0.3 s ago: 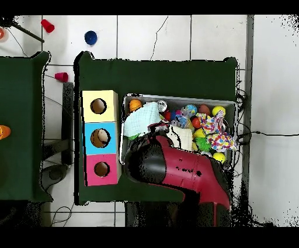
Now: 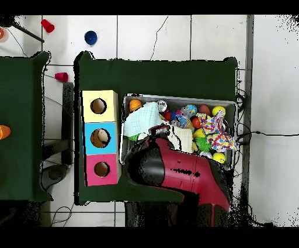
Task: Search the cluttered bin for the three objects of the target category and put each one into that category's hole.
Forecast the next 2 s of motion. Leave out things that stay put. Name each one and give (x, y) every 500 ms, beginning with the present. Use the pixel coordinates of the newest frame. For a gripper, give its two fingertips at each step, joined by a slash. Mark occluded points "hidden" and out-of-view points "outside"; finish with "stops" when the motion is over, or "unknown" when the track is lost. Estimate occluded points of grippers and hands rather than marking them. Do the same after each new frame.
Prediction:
robot gripper: (153, 140)/(170, 137) (163, 142)/(179, 138) (172, 148)/(188, 146) (174, 154)/(189, 152) (176, 158)/(190, 156)

